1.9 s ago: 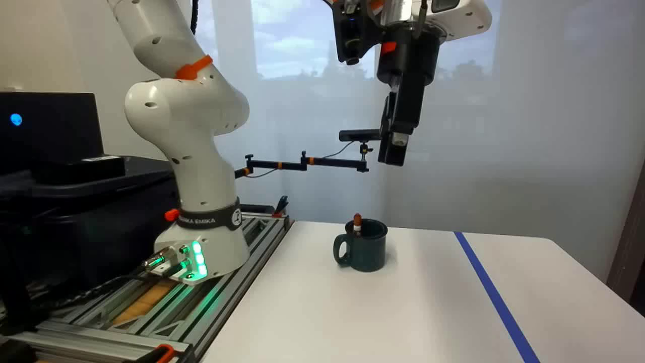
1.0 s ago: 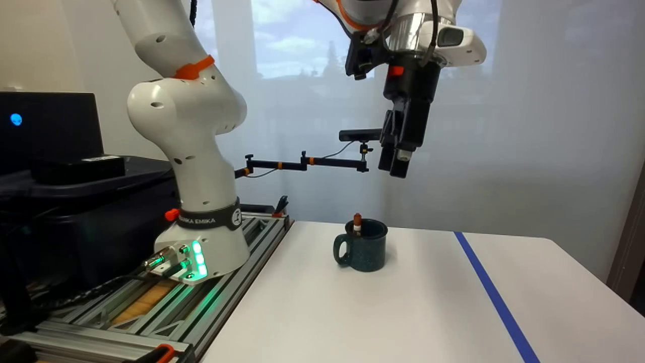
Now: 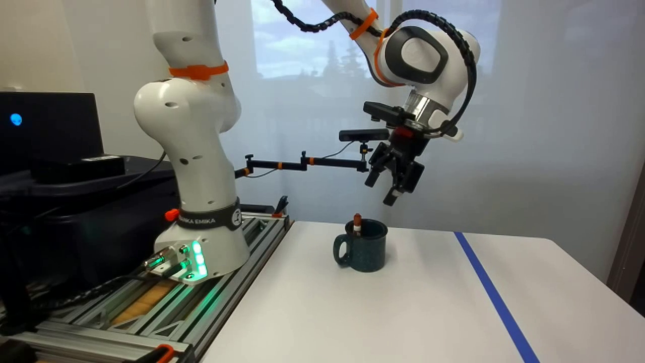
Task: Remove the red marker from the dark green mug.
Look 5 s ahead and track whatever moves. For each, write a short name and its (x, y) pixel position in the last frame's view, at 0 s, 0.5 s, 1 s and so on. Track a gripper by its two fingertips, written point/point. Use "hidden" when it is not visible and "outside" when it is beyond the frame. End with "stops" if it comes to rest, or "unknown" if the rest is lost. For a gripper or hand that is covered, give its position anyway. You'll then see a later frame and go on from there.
gripper: (387, 204)/(369, 187) (386, 206)/(368, 188) (378, 211)/(360, 192) (370, 219)/(352, 199) (360, 223)/(349, 209) (357, 227)/(345, 210) (356, 228)/(344, 211) (356, 227)/(344, 210) (357, 228)/(347, 215) (357, 227)/(347, 215) (364, 229)/(353, 218)

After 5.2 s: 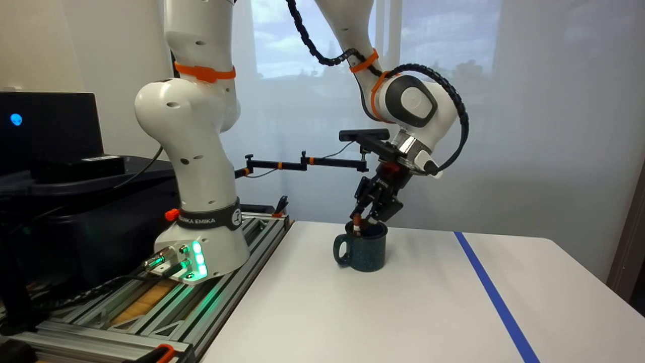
red marker: (359, 239) (359, 238) (365, 230) (387, 199) (395, 213) (400, 238) (400, 257) (393, 267) (385, 274) (376, 277) (367, 280)
gripper: (363, 230)/(353, 220) (358, 228)/(355, 224) (367, 219)/(363, 215) (388, 186)/(383, 184) (410, 184)/(404, 184) (406, 226)/(400, 225) (393, 250)/(388, 247) (385, 262)/(381, 259) (368, 275)/(365, 270) (353, 286)/(350, 280) (358, 290)/(349, 272)

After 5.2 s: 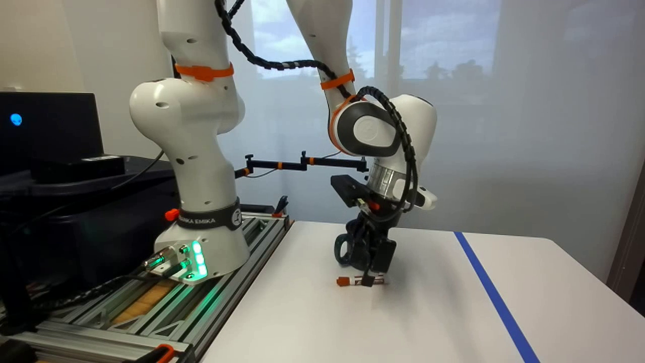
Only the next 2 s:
gripper: (366, 284)/(354, 262) (380, 248)/(364, 231) (390, 208)/(377, 200) stops

